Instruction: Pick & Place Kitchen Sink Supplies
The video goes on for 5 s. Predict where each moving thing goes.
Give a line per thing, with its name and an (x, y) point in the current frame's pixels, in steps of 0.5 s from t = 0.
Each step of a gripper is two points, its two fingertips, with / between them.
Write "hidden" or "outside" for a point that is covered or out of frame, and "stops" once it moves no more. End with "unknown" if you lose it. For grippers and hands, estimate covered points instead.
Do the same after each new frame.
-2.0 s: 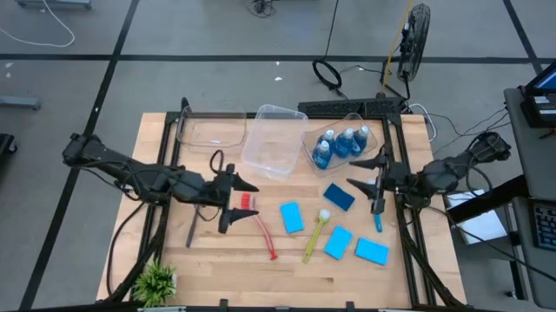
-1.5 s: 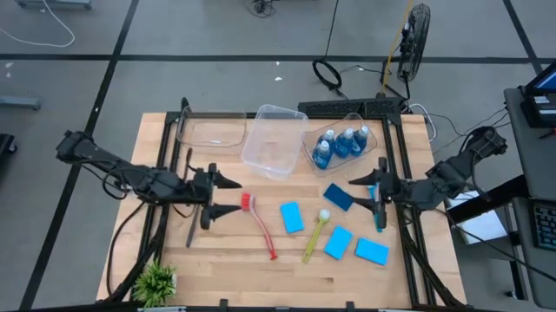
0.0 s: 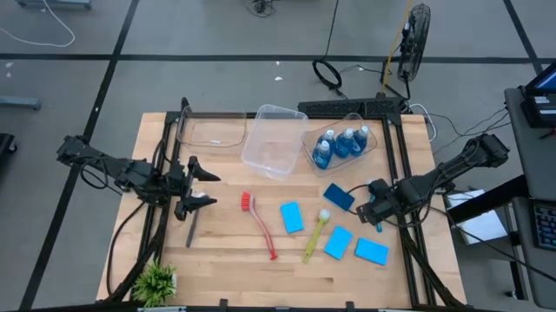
blue dish brush: (375, 205) (375, 205) (375, 205) (375, 205) (375, 206) (374, 206) (347, 192) (333, 180) (328, 172) (312, 167) (297, 171)
robot's left gripper: (221, 180)/(217, 201) (221, 181)/(217, 200) (222, 181)/(217, 201) (221, 182)/(218, 201) (221, 182)/(218, 201) (221, 177)/(218, 196) (221, 177)/(218, 196) (221, 176)/(218, 195) (223, 161)/(224, 177) (242, 160)/(246, 175) (273, 168)/(273, 186)
robot's right gripper: (371, 209)/(382, 205) (370, 211)/(381, 210) (372, 212)/(383, 213) (371, 214)/(383, 217) (373, 215)/(377, 216) (372, 217)/(372, 217) (344, 209)/(344, 209) (330, 193)/(330, 193) (318, 186)/(318, 186) (304, 180)/(304, 180) (288, 188)/(288, 188)

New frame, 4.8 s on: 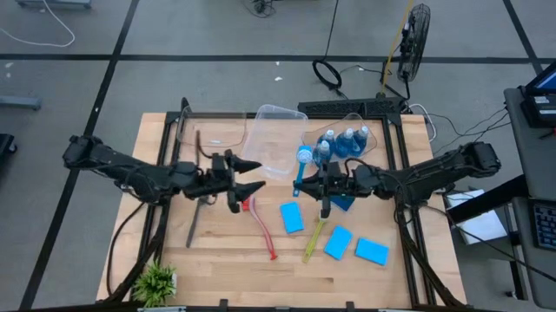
blue dish brush: (301, 169) (291, 174) (292, 177) (291, 175) (291, 174) (280, 162) (266, 148) (263, 127) (273, 124) (278, 134) (275, 141)
robot's left gripper: (263, 164)/(266, 182) (284, 174)/(284, 191) (293, 171)/(295, 188) (294, 172)/(295, 183) (295, 178)/(295, 179) (293, 173)/(293, 174) (272, 163)/(273, 164) (263, 130)/(264, 131) (275, 121)/(276, 121) (281, 138)/(281, 138) (277, 141)/(278, 142)
robot's right gripper: (293, 185)/(293, 184) (285, 190)/(285, 190) (286, 194)/(286, 193) (286, 194)/(286, 193) (286, 194)/(286, 193) (286, 195)/(285, 192) (291, 200)/(291, 190) (308, 194)/(307, 184) stops

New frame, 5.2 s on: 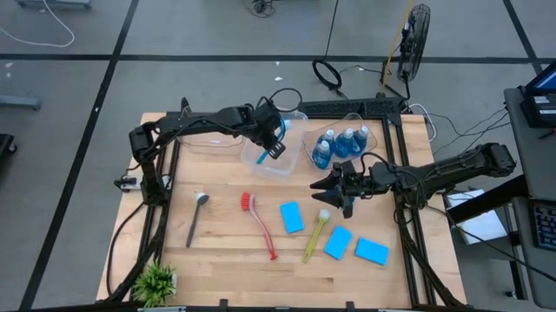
blue dish brush: (274, 141) (272, 144) (278, 153) stops
robot's left gripper: (275, 142)/(276, 143) (273, 144)/(273, 144) (270, 140)/(275, 145) (273, 131)/(279, 140) (273, 135)/(278, 146) (268, 178)/(270, 191) (260, 205)/(263, 219) (252, 199)/(256, 212) (234, 189)/(236, 200) (222, 185)/(222, 197) (219, 183)/(219, 195)
robot's right gripper: (311, 195)/(310, 187) (311, 195)/(310, 187) (311, 195)/(310, 187) (311, 194)/(310, 186) (311, 194)/(310, 186) (315, 204)/(311, 195) (317, 209)/(312, 200) (316, 210)/(313, 200) (313, 207)/(313, 196) (310, 221)/(312, 212) (313, 232)/(317, 225)

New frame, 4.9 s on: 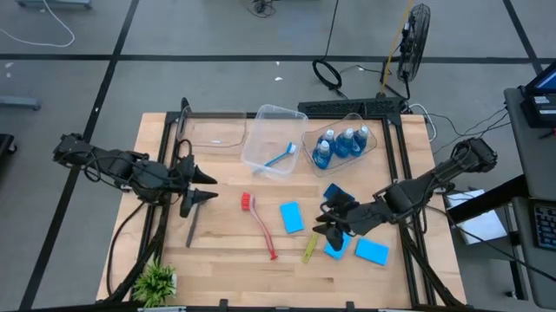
robot's right gripper: (313, 229)/(317, 222) (317, 235)/(322, 230) (314, 226)/(321, 223) (317, 228)/(324, 228) (317, 230)/(324, 230) (317, 230)/(324, 229) (310, 224)/(317, 224) (319, 228)/(329, 228) (318, 226)/(328, 228) (316, 227)/(325, 229) (313, 227)/(323, 227)

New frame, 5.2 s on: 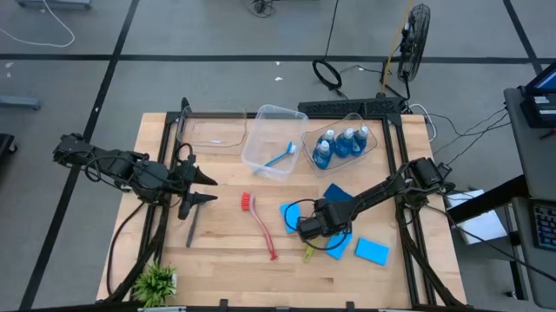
green dish brush: (316, 235) (316, 236) (312, 232) (294, 214) (279, 197) (272, 184) (271, 176) (272, 170) (274, 164) stops
robot's left gripper: (219, 184)/(218, 197) (219, 184)/(218, 198) (219, 185)/(218, 198) (219, 185)/(218, 197) (234, 189)/(233, 202) (255, 191)/(254, 204) (269, 182)/(271, 193) (269, 173)/(273, 183) (278, 166)/(283, 177) stops
robot's right gripper: (313, 227)/(322, 227) (314, 226)/(322, 226) (315, 221)/(317, 221) (296, 205)/(297, 205) (269, 188)/(270, 187) (264, 176)/(265, 175) (265, 172)/(265, 170) (268, 162)/(269, 161) (267, 161)/(269, 160) (269, 160)/(271, 159) (271, 158)/(272, 156)

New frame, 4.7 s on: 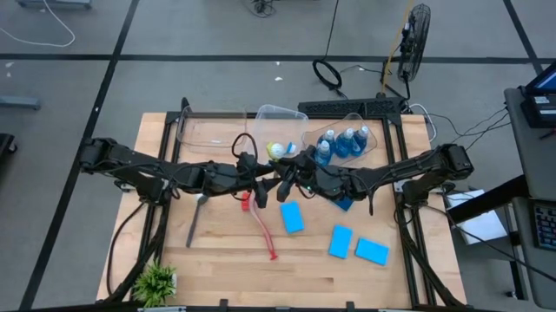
green dish brush: (275, 163) (276, 162) (276, 161) (273, 161) (271, 161) (266, 156) (265, 145) (267, 130) (275, 126) (278, 131) (279, 136)
robot's left gripper: (278, 168)/(283, 178) (280, 172)/(281, 174) (282, 174)/(282, 175) (282, 173)/(282, 174) (279, 173)/(280, 174) (269, 166)/(269, 167) (269, 157)/(269, 158) (265, 141)/(266, 142) (273, 137)/(274, 137) (275, 140)/(275, 141) (273, 143)/(274, 143)
robot's right gripper: (270, 159)/(271, 157) (271, 158)/(272, 156) (270, 158)/(272, 156) (269, 162)/(273, 157) (270, 165)/(278, 155) (285, 164)/(293, 154) (313, 173)/(317, 164) (328, 183)/(329, 175) (346, 183)/(344, 177) stops

